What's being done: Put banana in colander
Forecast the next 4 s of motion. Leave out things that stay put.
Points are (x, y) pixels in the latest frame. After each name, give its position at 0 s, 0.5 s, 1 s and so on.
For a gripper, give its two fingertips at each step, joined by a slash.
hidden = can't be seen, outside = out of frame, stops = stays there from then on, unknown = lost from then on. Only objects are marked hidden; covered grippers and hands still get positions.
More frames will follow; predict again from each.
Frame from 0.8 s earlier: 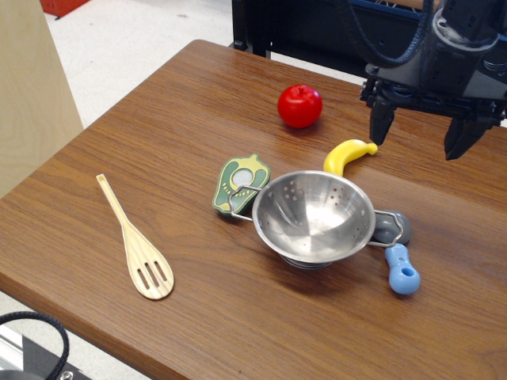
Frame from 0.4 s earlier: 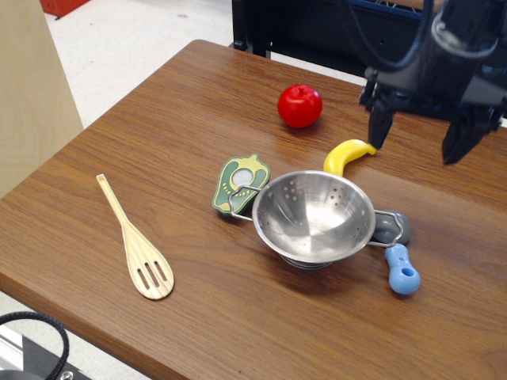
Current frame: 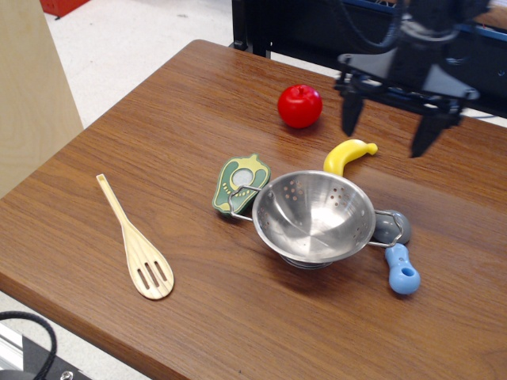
yellow toy banana: (347, 155) (347, 155) (347, 155) (347, 155) (356, 161) (340, 177) (325, 194) (310, 210) (312, 223)
black robot gripper: (348, 135)/(416, 156) (331, 148)/(392, 170) (315, 154)/(371, 176) (314, 163)/(369, 185) (332, 174)/(363, 186) (313, 181)/(347, 196) (294, 187)/(332, 206) (275, 193)/(316, 216) (282, 173)/(341, 199)

